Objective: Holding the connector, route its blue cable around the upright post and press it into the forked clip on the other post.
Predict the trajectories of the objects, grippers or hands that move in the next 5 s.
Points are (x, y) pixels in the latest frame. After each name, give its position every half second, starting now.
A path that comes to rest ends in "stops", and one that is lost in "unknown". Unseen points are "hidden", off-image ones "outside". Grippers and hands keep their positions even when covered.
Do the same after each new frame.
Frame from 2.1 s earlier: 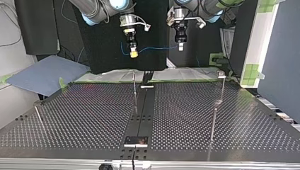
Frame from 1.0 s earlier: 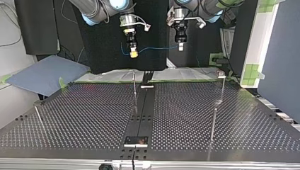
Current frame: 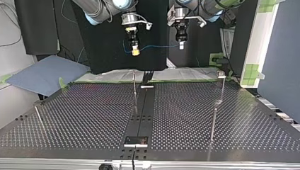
blue cable with connector: (152, 46) (150, 48) (149, 51) (148, 53) (148, 58) (148, 63) (150, 68) (157, 77) (168, 92) (176, 106) (178, 117)
robot's left gripper: (181, 48) (181, 47) (178, 53) (178, 62) (183, 69) (195, 70) (205, 75) (220, 84) (234, 101) (248, 118) (257, 134)
robot's right gripper: (136, 52) (138, 49) (137, 53) (131, 57) (124, 59) (118, 68) (119, 70) (119, 78) (119, 91) (123, 101) (120, 114)

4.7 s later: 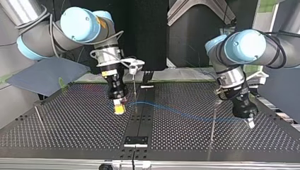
blue cable with connector: (178, 113) (177, 120) (176, 125) (174, 118) (175, 110) (174, 109) (170, 107) (166, 106) (162, 104) (162, 100) (165, 94)
robot's left gripper: (252, 126) (258, 135) (238, 128) (231, 122) (229, 123) (225, 124) (218, 121) stops
robot's right gripper: (121, 107) (120, 118) (124, 114) (129, 108) (135, 98) (134, 93) (126, 93) (120, 87) (105, 83) (102, 74) (111, 58)

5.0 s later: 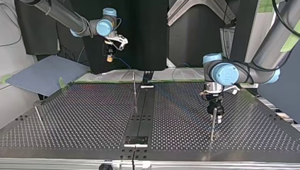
blue cable with connector: (165, 94) (166, 87) (168, 83) (170, 83) (172, 80) stops
robot's left gripper: (217, 120) (217, 120) (217, 120) (217, 121) (217, 121) (217, 121) (217, 120) (217, 120) (216, 117) (214, 112) (218, 105)
robot's right gripper: (111, 58) (111, 45) (112, 47) (114, 45) (115, 39) (115, 35) (114, 39) (110, 44) (107, 50) (103, 60) (103, 62)

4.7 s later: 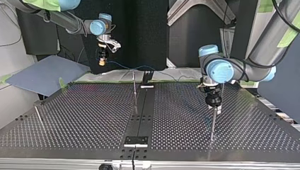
robot's left gripper: (215, 110) (220, 102) (231, 96) (255, 110) (260, 119) (227, 110) (225, 110) (225, 106) (228, 101) (231, 99) (230, 103)

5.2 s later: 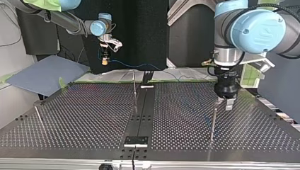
robot's left gripper: (225, 103) (210, 94) (195, 95) (198, 98) (200, 95) (201, 93) (201, 100) (205, 106) (206, 110) (203, 109) (202, 105)

